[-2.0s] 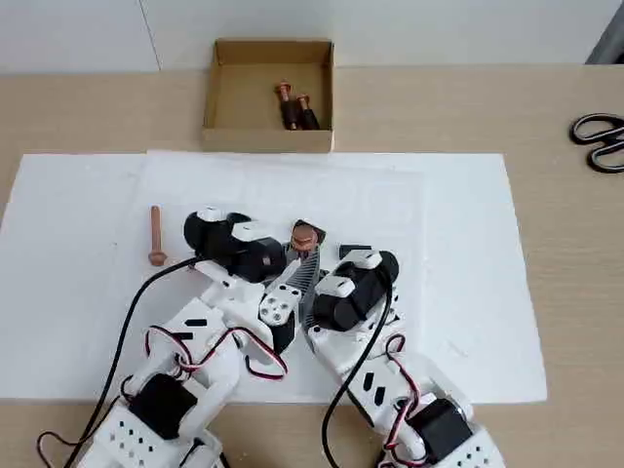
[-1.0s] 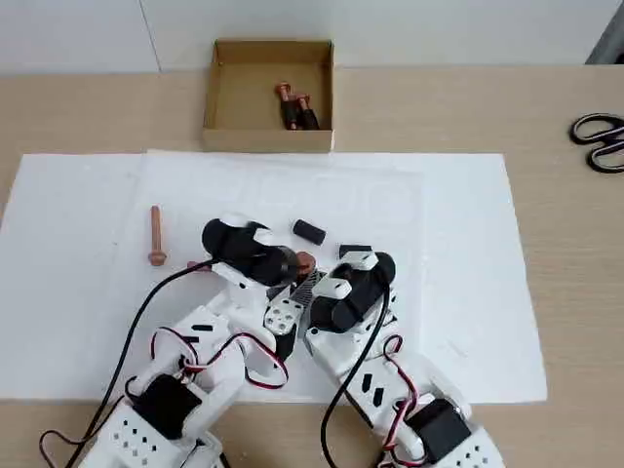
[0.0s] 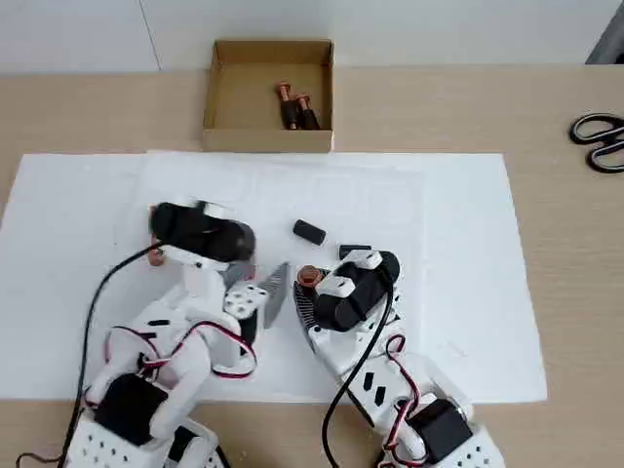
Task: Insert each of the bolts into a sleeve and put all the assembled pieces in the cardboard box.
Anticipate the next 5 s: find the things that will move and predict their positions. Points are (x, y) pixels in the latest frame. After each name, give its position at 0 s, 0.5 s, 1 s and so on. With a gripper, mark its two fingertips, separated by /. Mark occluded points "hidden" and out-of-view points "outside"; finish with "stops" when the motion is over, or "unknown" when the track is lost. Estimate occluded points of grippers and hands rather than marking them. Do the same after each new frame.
copper bolt: (309, 281) (345, 246) (367, 225) hidden hidden hidden hidden hidden (318, 112) hidden hidden
black sleeve: (309, 289) (344, 256) (365, 237) hidden hidden hidden hidden hidden (318, 118) stops
assembled bolt and sleeve: (308, 115) (308, 115) (308, 115) hidden hidden hidden hidden (301, 101) stops
left gripper: (243, 256)/(289, 262) (180, 257)/(205, 260) (142, 257)/(155, 258) stops
right gripper: (295, 282)/(322, 271) (331, 247)/(356, 239) (338, 192)/(362, 185) (303, 106)/(326, 100) (290, 82)/(312, 76) (289, 88)/(323, 80) (289, 84)/(330, 75) (300, 103)/(338, 96) (315, 155)/(351, 146) (338, 195)/(368, 180) (345, 233)/(369, 213)

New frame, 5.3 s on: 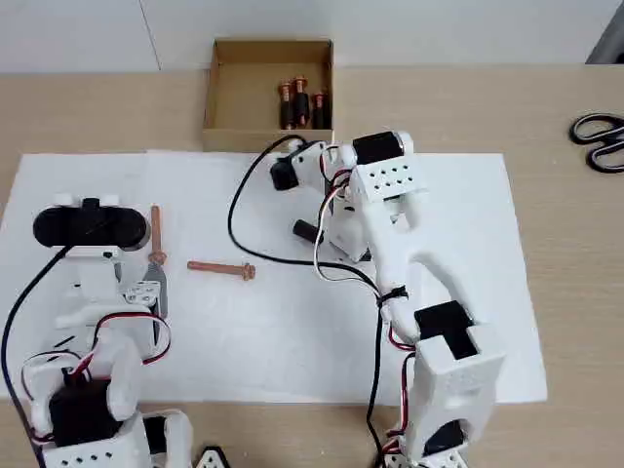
black sleeve: (355, 253) hidden hidden hidden hidden (370, 257) (367, 256) (365, 255) (369, 249) (370, 240) (377, 240)
black sleeve: (309, 232) (309, 232) (309, 232) (306, 238) (301, 248) (298, 253) stops
left gripper: (143, 259)/(156, 260) (143, 259)/(156, 260) (143, 259)/(156, 260) (143, 259)/(156, 260) (143, 259)/(156, 260) (143, 259)/(156, 260) (143, 259)/(156, 260) (143, 259)/(156, 260) (145, 264)/(157, 265) (155, 269)/(165, 271) (182, 265)/(192, 274)
right gripper: (347, 256)/(367, 233) (350, 262)/(368, 238) (351, 263)/(365, 240) (351, 263)/(369, 243) (356, 260)/(378, 247) (358, 259)/(382, 252) (355, 261)/(379, 253) (354, 261)/(378, 253) (358, 252)/(380, 245) (358, 243)/(380, 235) (365, 243)/(388, 235)

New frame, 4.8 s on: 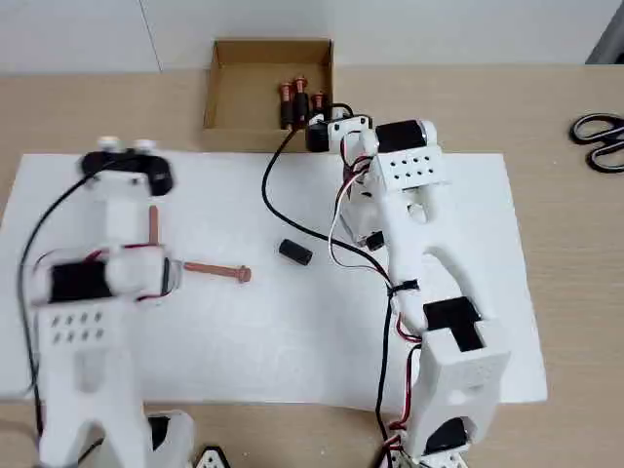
copper bolt: (218, 271) (218, 271) (218, 271) (218, 271) (219, 271) (219, 271) hidden hidden hidden (223, 176) (223, 172)
black sleeve: (375, 241) (379, 239) (382, 239) (382, 239) (382, 239) (382, 239) (384, 238) (386, 238) hidden (401, 162) (409, 210)
left gripper: (171, 261)/(180, 266) (200, 270)/(211, 287) (220, 260)/(231, 285) (222, 257)/(232, 278) (223, 261)/(232, 284) (226, 264)/(234, 284) (229, 262)/(236, 279) (231, 257)/(239, 272) (213, 214)/(227, 225) (216, 174)/(238, 181) (213, 170)/(238, 172)
right gripper: (364, 244)/(386, 236) (368, 242)/(390, 234) (371, 242)/(393, 234) (371, 242)/(393, 234) (371, 242)/(393, 234) (371, 242)/(393, 234) (372, 241)/(394, 234) (374, 241)/(397, 233) (378, 212)/(400, 204) (392, 174)/(416, 164) (393, 213)/(420, 203)

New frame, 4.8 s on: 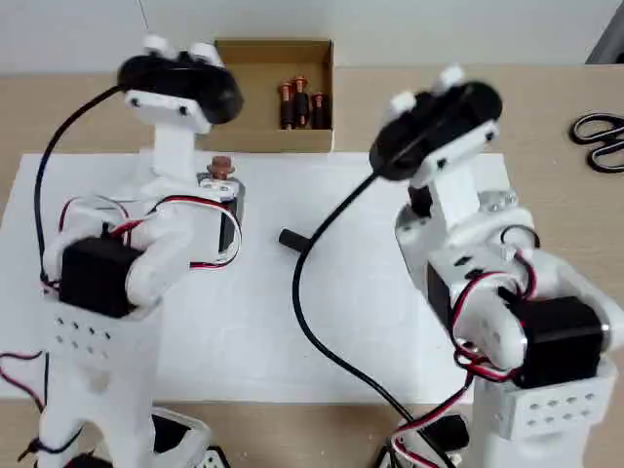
copper bolt: (220, 177) (226, 164) (292, 160) (302, 172) (298, 189) (302, 198) (308, 206) (313, 215) (314, 232) (315, 248) (322, 246)
black sleeve: (420, 200) (391, 226) hidden hidden hidden hidden hidden hidden hidden hidden hidden
left gripper: (211, 175)/(235, 179) (217, 162)/(243, 160) (282, 155)/(308, 157) (292, 167)/(317, 169) (288, 184)/(313, 185) (291, 193)/(316, 194) (297, 201)/(321, 200) (301, 210)/(325, 210) (302, 224)/(324, 230) (302, 238)/(323, 250) (287, 247)/(314, 260)
right gripper: (406, 209)/(433, 198) (373, 220)/(401, 212) (345, 245)/(370, 236) (328, 257)/(352, 249) (313, 267)/(337, 258) (311, 271)/(335, 262) (311, 274)/(335, 264) (312, 276)/(335, 266) (311, 275)/(335, 265) (310, 274)/(335, 265) (315, 261)/(340, 252)

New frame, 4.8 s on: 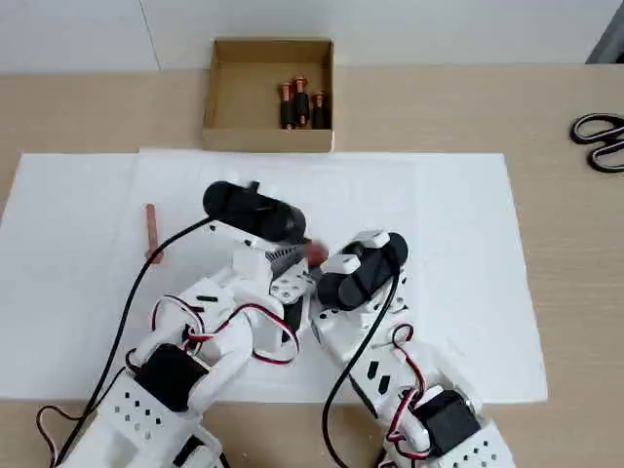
copper bolt: (316, 258) (331, 228) (345, 198) (350, 146) (337, 96) (322, 96) (309, 99) (306, 110) hidden hidden (304, 114)
black sleeve: hidden hidden hidden (352, 156) (344, 103) hidden hidden hidden hidden hidden (302, 118)
assembled bolt and sleeve: (287, 106) (287, 106) (287, 106) (287, 106) (285, 107) (282, 108) (275, 108) (251, 107) (245, 106) (252, 105) (262, 106)
left gripper: (302, 247)/(323, 262) (265, 248)/(301, 257) (227, 250)/(278, 252) (200, 257)/(260, 254) (192, 268)/(252, 264) (192, 269)/(252, 265) (192, 270)/(252, 266) (192, 270)/(252, 266) (188, 269)/(247, 264) (161, 270)/(216, 263) (51, 283)/(98, 266)
right gripper: (310, 273)/(334, 264) (322, 242)/(347, 234) (334, 211)/(360, 203) (337, 159)/(363, 151) (324, 105)/(354, 97) (309, 96)/(348, 88) (297, 94)/(343, 86) (303, 119)/(342, 111) (304, 162)/(338, 153) (298, 213)/(329, 202) (284, 247)/(313, 234)

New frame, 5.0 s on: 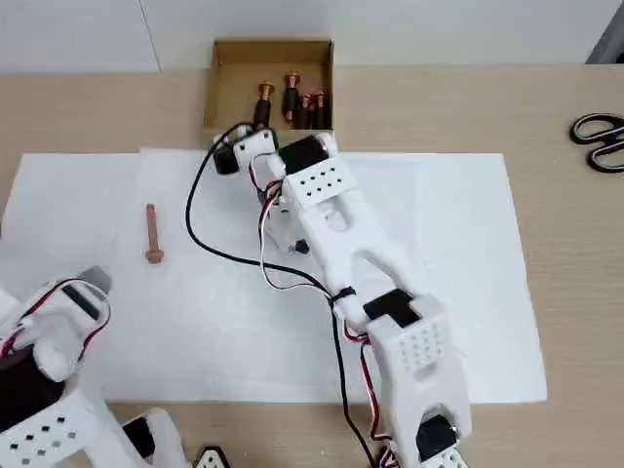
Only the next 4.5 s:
black sleeve: (295, 241) hidden (295, 247) (306, 245) (338, 239) (357, 242) (358, 250) (357, 251) (365, 248) (387, 236)
assembled bolt and sleeve: (262, 106) (273, 106) stops
left gripper: (51, 283)/(98, 266) (44, 285)/(91, 268) (43, 286)/(90, 268) (43, 286)/(90, 268) (43, 286)/(90, 268) (41, 281)/(88, 264) (40, 276)/(87, 258) (42, 278)/(90, 260) (53, 265)/(101, 252) (110, 199)/(156, 208)
right gripper: (284, 247)/(313, 234) (282, 259)/(308, 244) (285, 256)/(308, 243) (296, 252)/(318, 241) (327, 244)/(350, 235) (345, 244)/(369, 237) (345, 249)/(371, 243) (344, 251)/(370, 244) (353, 251)/(377, 243) (375, 240)/(399, 232)

